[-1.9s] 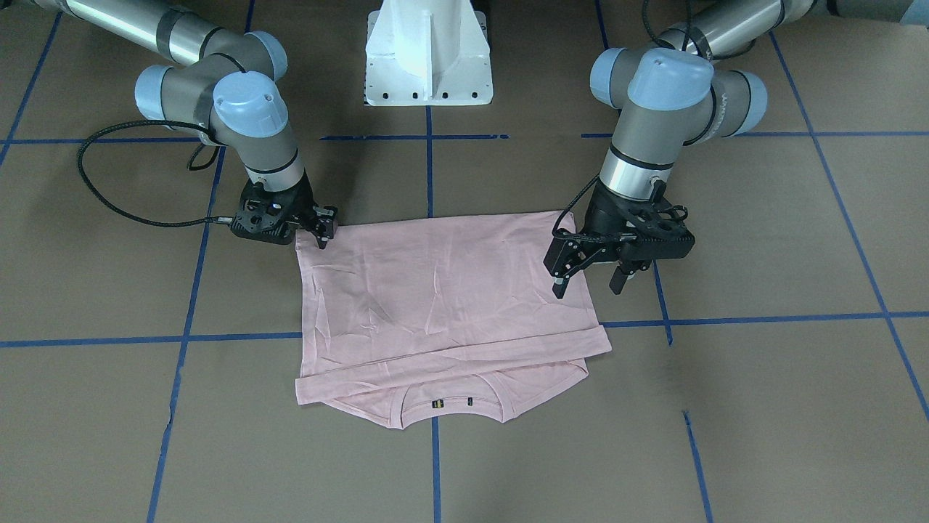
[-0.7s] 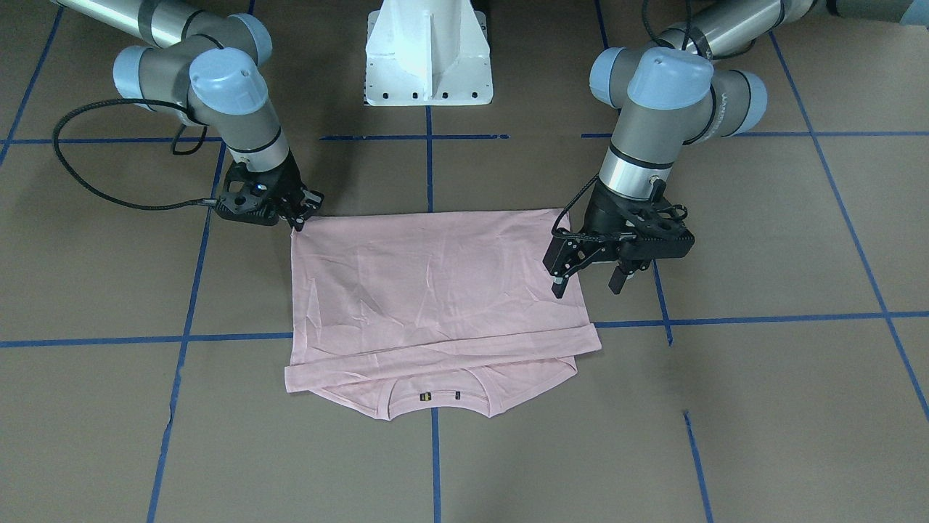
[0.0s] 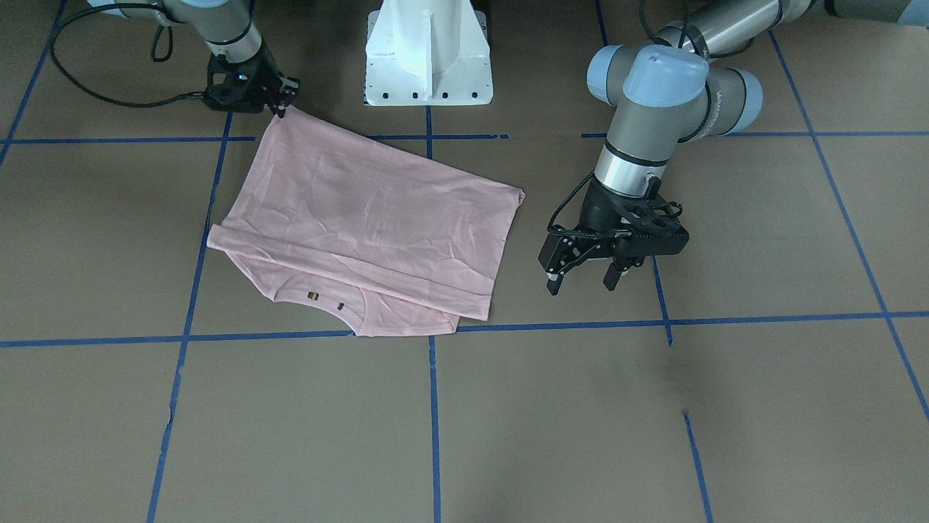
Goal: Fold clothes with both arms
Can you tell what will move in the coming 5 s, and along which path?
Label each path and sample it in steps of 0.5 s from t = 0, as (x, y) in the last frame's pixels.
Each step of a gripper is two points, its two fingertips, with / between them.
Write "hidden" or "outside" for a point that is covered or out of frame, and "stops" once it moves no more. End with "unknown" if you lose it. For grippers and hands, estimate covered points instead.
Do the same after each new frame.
pink T-shirt: (370, 230) (363, 218) (356, 207) (353, 202) (353, 202) (353, 202) (353, 202) (353, 202) (353, 203) (358, 206) (383, 223)
robot's left gripper: (605, 289)/(553, 292) (594, 282)/(543, 285) (555, 236)/(508, 243) (516, 178)/(478, 194) (512, 170)/(476, 187) (513, 171)/(478, 188) (514, 178)/(482, 194) (509, 182)/(486, 193) (496, 187)/(495, 187) (503, 198)/(503, 199) (525, 237)/(525, 237)
robot's right gripper: (281, 116)/(281, 116) (301, 77)/(283, 76) (335, 94)/(291, 94) (345, 107)/(298, 111) (345, 111)/(299, 115) (345, 112)/(299, 115) (344, 112)/(298, 116) (344, 113)/(297, 116) stops

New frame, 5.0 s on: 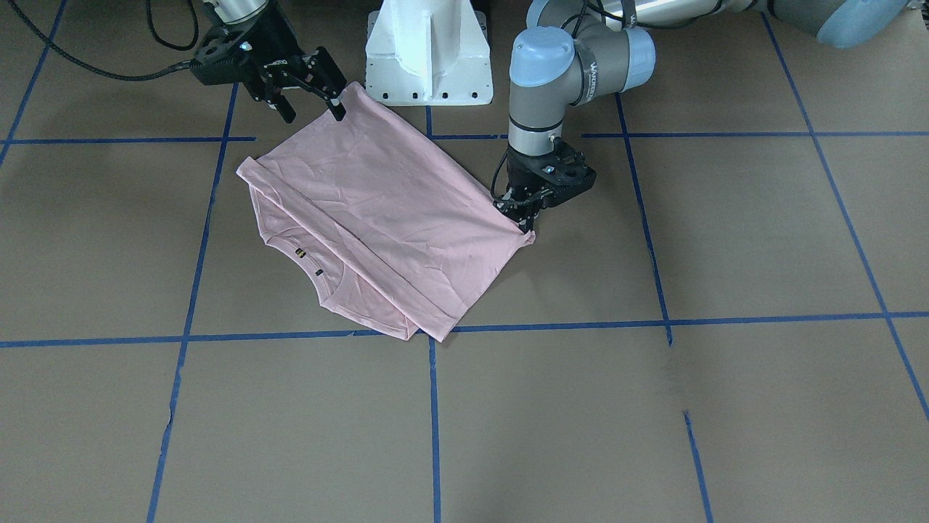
pink T-shirt: (380, 219) (402, 255) (425, 290) (441, 317) stops
robot's left gripper: (524, 231)/(524, 231) (536, 310)/(535, 310) (539, 382)/(539, 383) (536, 426)/(533, 427) (539, 420)/(500, 429) (566, 333)/(522, 346) (548, 237)/(512, 259) (532, 196)/(501, 221) (536, 174)/(506, 199) stops
robot's right gripper: (341, 118)/(295, 120) (341, 122)/(294, 124) (339, 124)/(293, 126) (339, 124)/(293, 126) (338, 127)/(291, 128) (335, 133)/(289, 133) (333, 142)/(287, 141) stops

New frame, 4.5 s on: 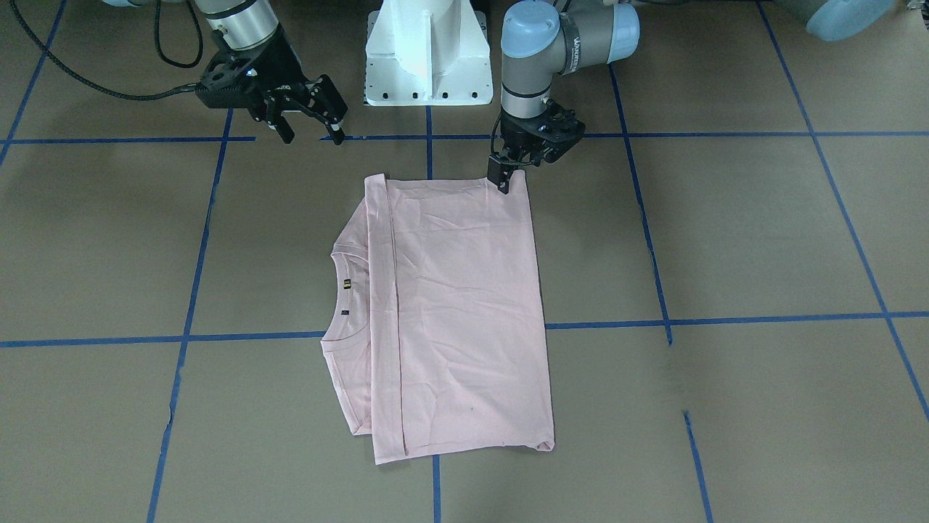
robot's left gripper: (533, 167)/(503, 192) (533, 169)/(505, 192) (528, 171)/(506, 189) (515, 174)/(508, 180) (507, 167)/(507, 168) stops
robot's right gripper: (340, 142)/(293, 141) (340, 141)/(294, 141) (339, 141)/(293, 141) (339, 140)/(292, 140) (339, 140)/(293, 140) (364, 162)/(320, 155) (385, 194)/(344, 182) (390, 212)/(350, 197) (387, 213)/(348, 198) (386, 213)/(350, 199) (377, 209)/(364, 204)

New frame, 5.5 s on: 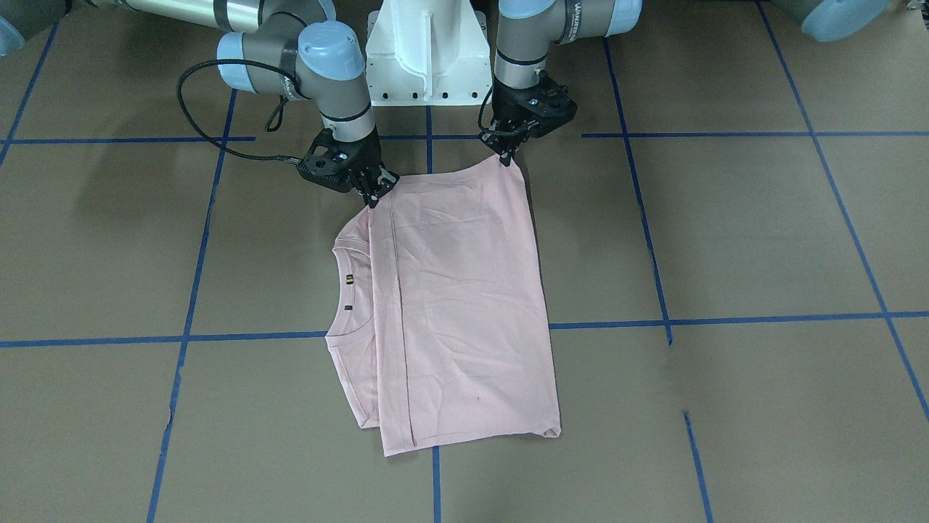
pink T-shirt: (446, 308) (445, 280) (444, 255) (446, 258) (448, 265) (452, 286) (455, 307) (452, 329) stops
robot's left gripper: (506, 164)/(505, 165) (508, 156)/(507, 156) (507, 116)/(506, 116) (509, 110)/(509, 110) (517, 153)/(516, 153) (527, 189)/(526, 189) (555, 316)/(554, 317) (616, 376)/(582, 392) (630, 363)/(583, 381) (785, 355)/(729, 361) outside/(905, 303)
robot's right gripper: (374, 205)/(372, 204) (374, 188)/(373, 188) (367, 155)/(365, 154) (367, 152)/(366, 152) (370, 194)/(368, 194) (376, 226)/(374, 226) (399, 353)/(397, 352) (369, 432)/(342, 421) (345, 450)/(288, 431) (212, 454)/(139, 450) outside

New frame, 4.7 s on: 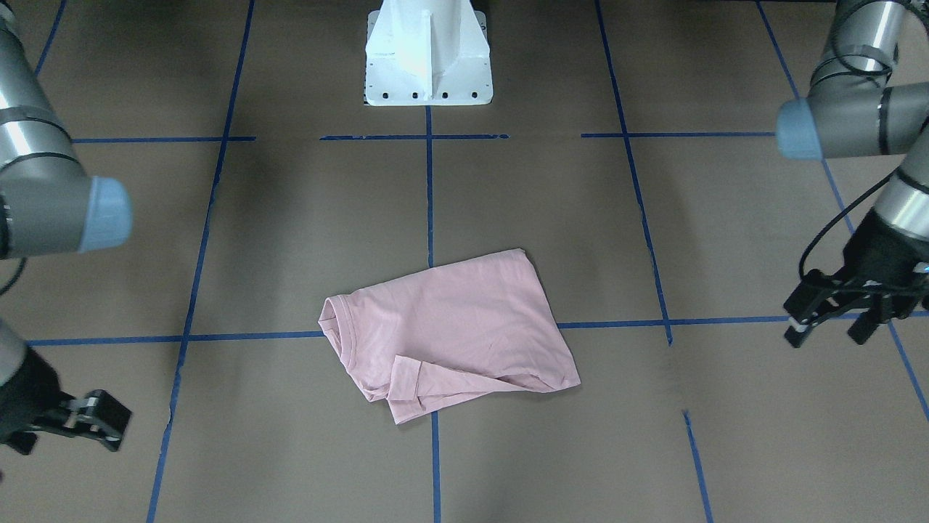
robot's left gripper: (852, 341)/(792, 343) outside outside outside outside outside outside outside outside outside outside
robot's right gripper: (118, 445)/(38, 448) outside outside outside outside outside outside outside stops

